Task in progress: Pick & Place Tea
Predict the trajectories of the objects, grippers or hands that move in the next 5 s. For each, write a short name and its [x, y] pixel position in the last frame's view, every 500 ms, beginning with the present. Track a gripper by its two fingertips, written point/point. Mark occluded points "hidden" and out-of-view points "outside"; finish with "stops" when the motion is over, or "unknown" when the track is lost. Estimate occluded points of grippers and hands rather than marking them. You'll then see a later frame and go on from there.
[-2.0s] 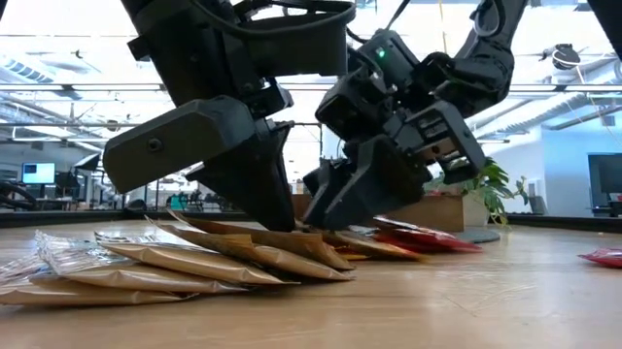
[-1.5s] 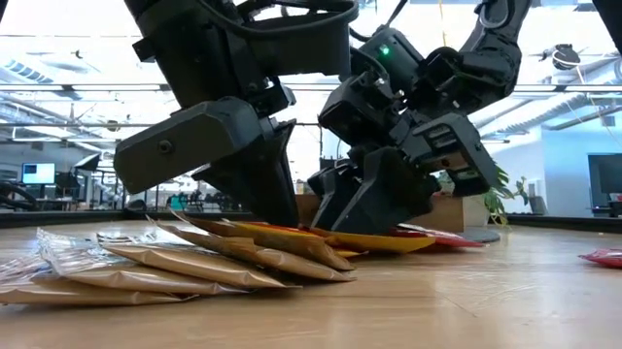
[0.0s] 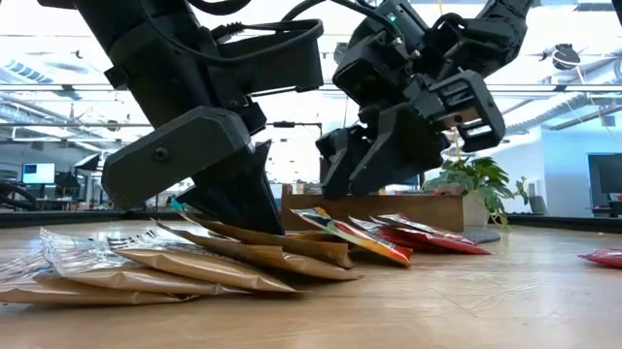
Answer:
orange mango tea packet: [354, 235] [363, 239] [372, 244] [369, 237] [337, 200] [339, 170] [352, 132] [349, 121] [345, 114] [335, 114] [336, 115]
left gripper: [278, 238]/[285, 235] [279, 238]/[286, 235] [280, 238]/[286, 235] [280, 238]/[287, 236] [280, 224]/[287, 221] [281, 153]/[287, 149] [316, 94]/[323, 88] [330, 105]/[349, 93] [325, 108]/[335, 101] [315, 111]/[323, 105] [315, 112]/[323, 106]
right gripper: [354, 193]/[328, 198] [352, 210]/[323, 210] [351, 227]/[318, 223] [336, 216]/[317, 210] [326, 146]/[320, 141] [350, 117]/[344, 111] [363, 80]/[357, 74] [355, 67]/[349, 60] [359, 58]/[353, 51] [364, 68]/[359, 61] [363, 76]/[362, 68]

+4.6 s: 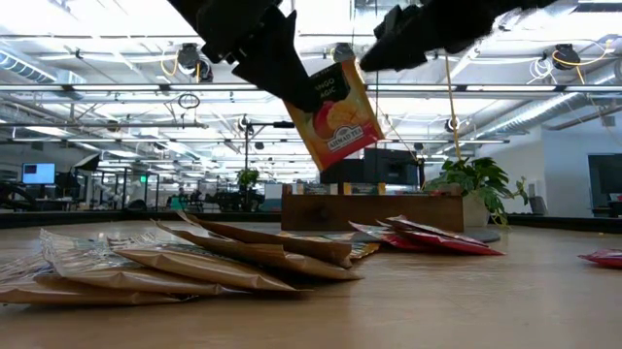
orange mango tea packet: [333, 114] [337, 115] [340, 115] [344, 118] [348, 132] [348, 137] [340, 115] [353, 112] [370, 138] [365, 169] [364, 190]
left gripper: [313, 111]/[321, 106] [316, 112]/[323, 106] [318, 112]/[326, 106] [317, 113]/[324, 107] [297, 115]/[305, 108] [280, 116]/[288, 108] [269, 111]/[277, 103] [240, 92]/[248, 84] [242, 91]/[251, 81] [240, 93]/[248, 84] [239, 93]/[247, 84]
right gripper: [365, 71]/[360, 64] [362, 78]/[362, 69] [358, 85]/[365, 74] [355, 93]/[366, 81] [354, 107]/[360, 98] [351, 113]/[353, 108] [346, 94]/[349, 89] [360, 98]/[363, 94] [374, 124]/[377, 121] [368, 154]/[371, 151] [367, 177]/[370, 174]

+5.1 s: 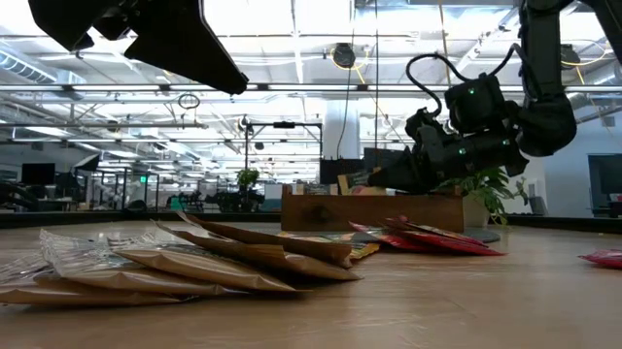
brown tea packet: [266, 240] [266, 240] [266, 240] [266, 240] [266, 240] [266, 240] [271, 239] [280, 238] [260, 227] [229, 214] [234, 198]
left gripper: [239, 93]/[247, 84] [237, 96]/[245, 87] [235, 97]/[244, 88] [226, 107]/[235, 99] [209, 145]/[220, 135] [201, 160]/[214, 148] [173, 179]/[202, 158] [128, 217]/[182, 181] [164, 226]/[213, 187] [174, 231]/[216, 195] [177, 191]/[188, 170]
right gripper: [367, 181]/[370, 178] [366, 178]/[372, 174] [367, 143]/[375, 136] [393, 94]/[401, 81] [425, 124]/[428, 111] [423, 173]/[400, 168] [393, 212]/[357, 205] [351, 247]/[317, 231] [324, 258]/[300, 238] [302, 264]/[290, 240] [305, 256]/[297, 239]

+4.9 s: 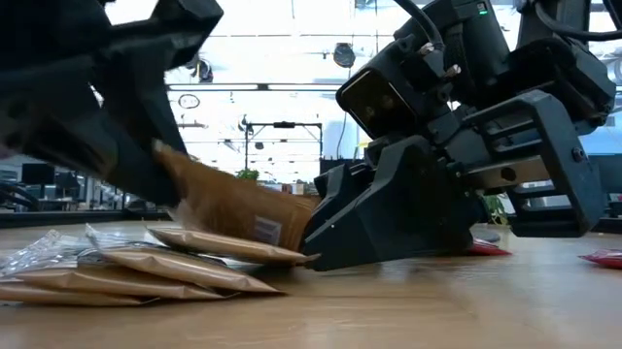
brown tea packet: [236, 206] [227, 168] [211, 2] hidden hidden hidden hidden hidden [402, 28] [386, 37] [359, 53]
left gripper: [177, 203]/[190, 179] [179, 145]/[183, 131] outside outside outside outside outside outside outside outside outside
right gripper: [307, 266]/[299, 248] [296, 219]/[290, 202] outside outside outside outside outside outside [421, 44]/[425, 38] [401, 54]/[405, 49] [369, 72]/[373, 66]

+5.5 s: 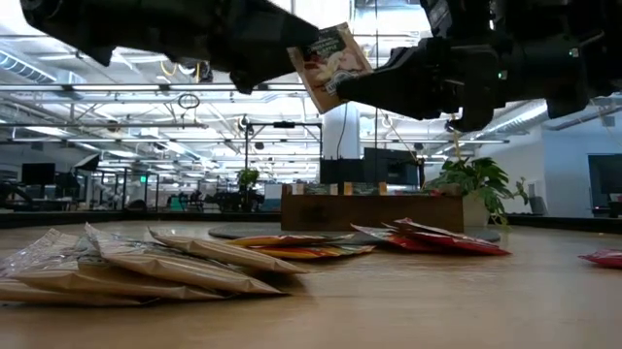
brown tea packet: [332, 68] [336, 67] [336, 79] [317, 107] [317, 157] [315, 195] stops
left gripper: [317, 35]/[309, 58] [332, 48]/[328, 49] [338, 65]/[334, 63] [318, 95]/[315, 92] [318, 147]/[315, 144] [312, 187]/[312, 183] [313, 182]/[319, 176] [317, 125]/[320, 119] [283, 31]/[277, 16] [247, 42]/[243, 36] [249, 65]/[245, 59]
right gripper: [336, 90]/[341, 84] [338, 89]/[343, 83] [346, 129]/[352, 121] [409, 106]/[415, 99] [430, 91]/[435, 84] [429, 89]/[433, 82] [429, 89]/[433, 82] [428, 89]/[433, 82] [426, 87]/[431, 80] [418, 92]/[424, 85] [417, 105]/[418, 99]

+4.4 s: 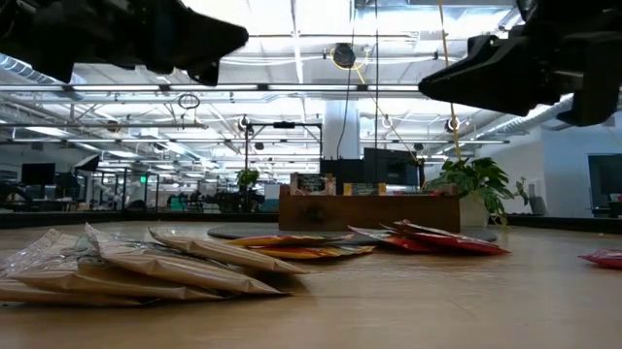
red tea packet: [446, 233] [446, 233] [446, 233] [446, 233] [446, 233] [446, 234] [447, 235] [458, 238] [477, 238] stops
left gripper: [247, 37]/[243, 31] [250, 64]/[245, 58] [248, 68]/[244, 62] [246, 75]/[243, 69] [245, 84]/[242, 78] [244, 90]/[241, 83] [243, 93]/[240, 87] stops
right gripper: [419, 88]/[425, 81] [416, 106]/[420, 98] [421, 102]/[411, 102] [423, 120]/[400, 125] [419, 171]/[385, 179] [421, 204]/[386, 211] [426, 226]/[396, 228] [416, 232]/[404, 231] [426, 220]/[408, 221] [428, 223]/[411, 223] [427, 230]/[413, 229]

